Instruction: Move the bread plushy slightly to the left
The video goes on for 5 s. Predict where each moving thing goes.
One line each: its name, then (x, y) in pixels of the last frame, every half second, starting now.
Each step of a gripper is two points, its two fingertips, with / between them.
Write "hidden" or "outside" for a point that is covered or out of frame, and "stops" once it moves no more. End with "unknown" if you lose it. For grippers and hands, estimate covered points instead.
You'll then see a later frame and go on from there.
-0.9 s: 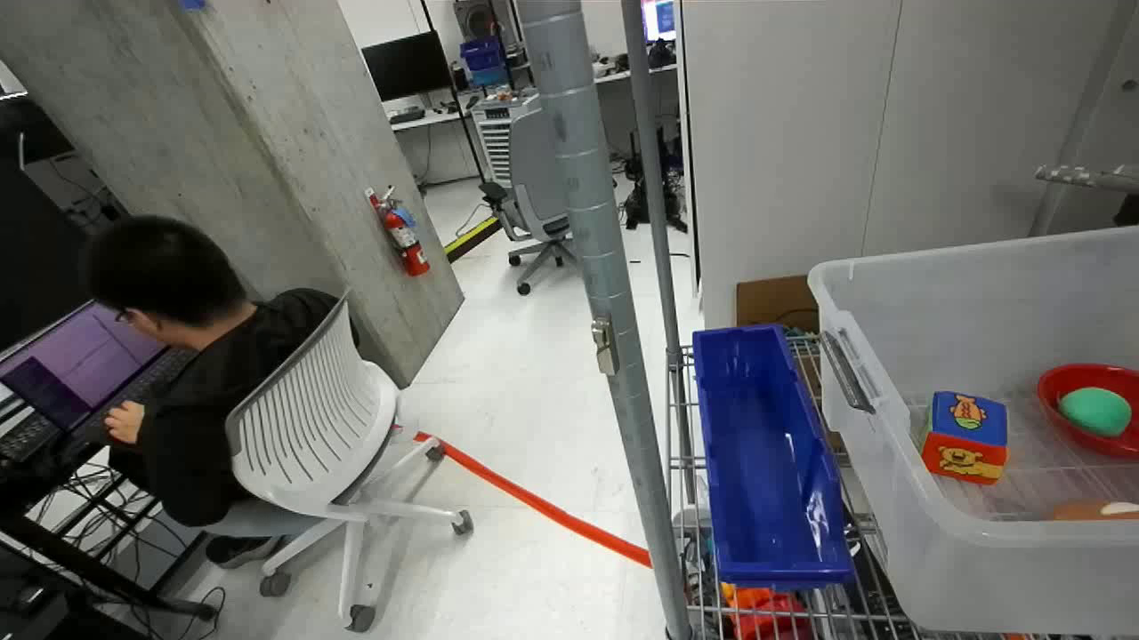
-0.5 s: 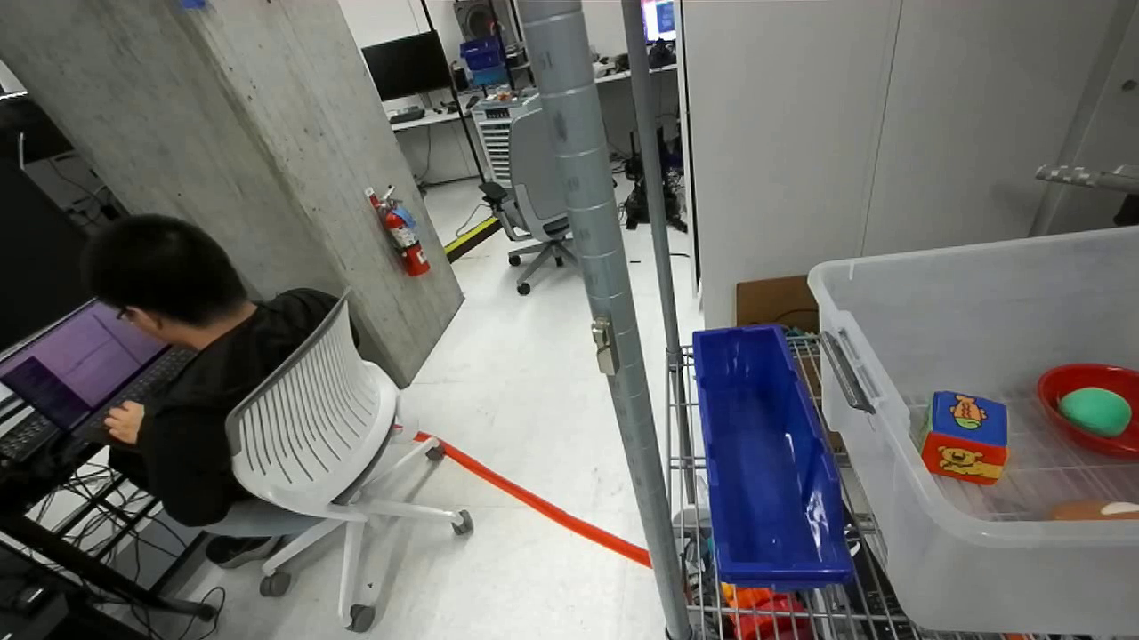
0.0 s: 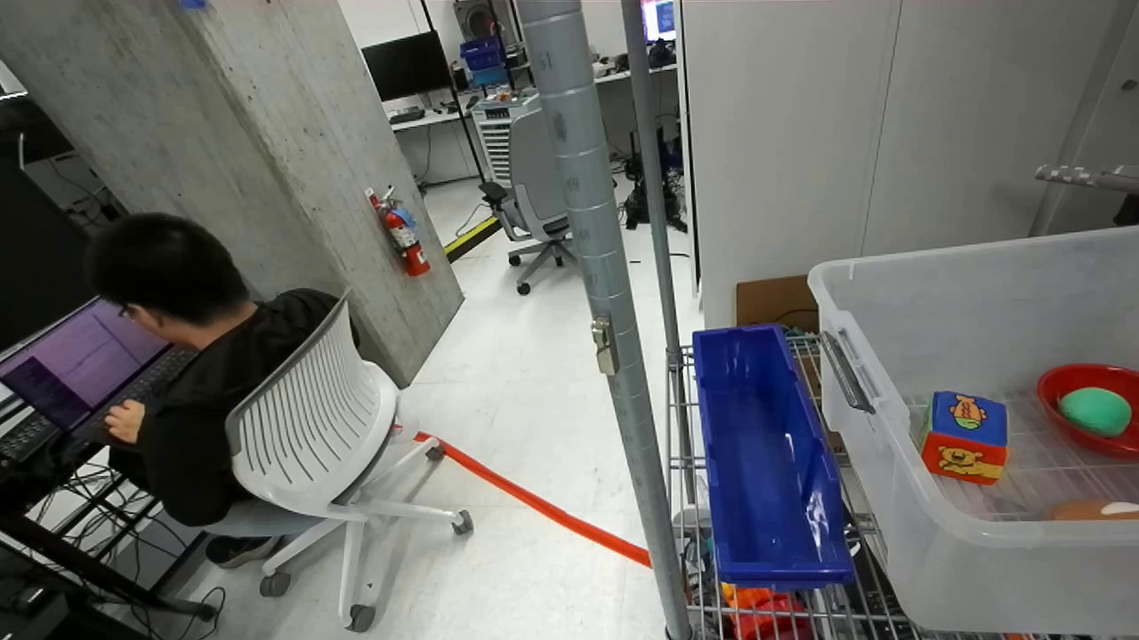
brown bread plushy: (1107, 519) (1107, 519) (1107, 519) (1107, 519) (1107, 519) (1107, 519) (1107, 519) (1107, 519) (1102, 516) (1082, 505) (1016, 500)
gripper: outside outside outside outside outside/(1110, 348) outside/(1096, 416) outside/(1094, 486) outside/(1087, 518) outside/(1127, 514) (1103, 498)/(1089, 497) (1008, 482)/(996, 481)

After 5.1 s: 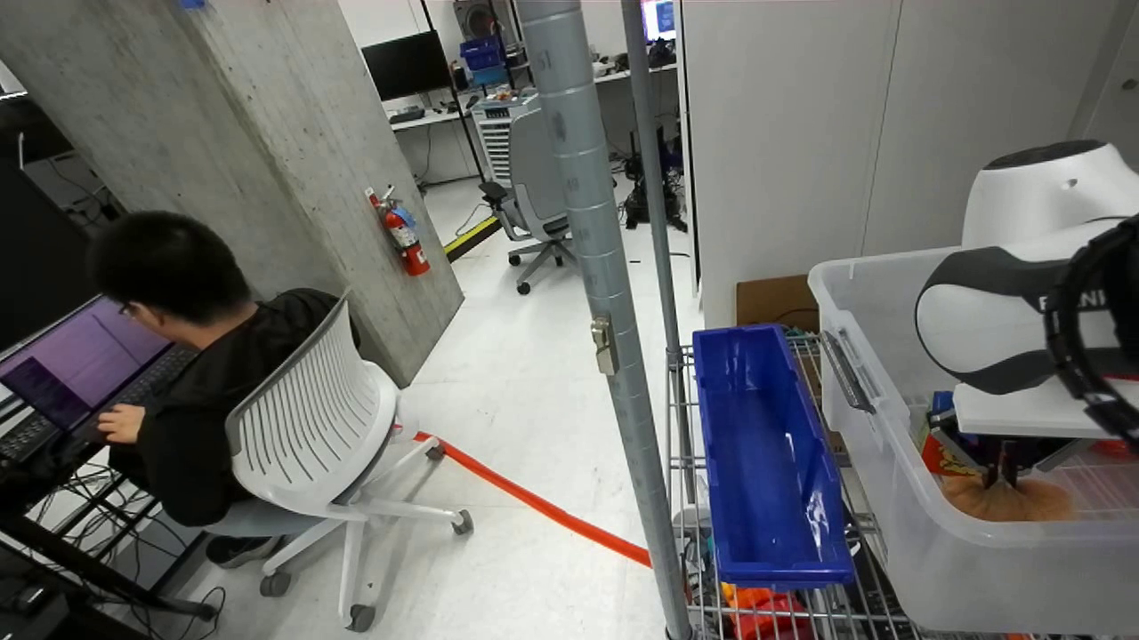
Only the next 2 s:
gripper: (1005, 485)/(993, 484) (993, 493)/(982, 492) (976, 503)/(966, 502) (994, 508)/(944, 502) (1050, 471)/(947, 460)

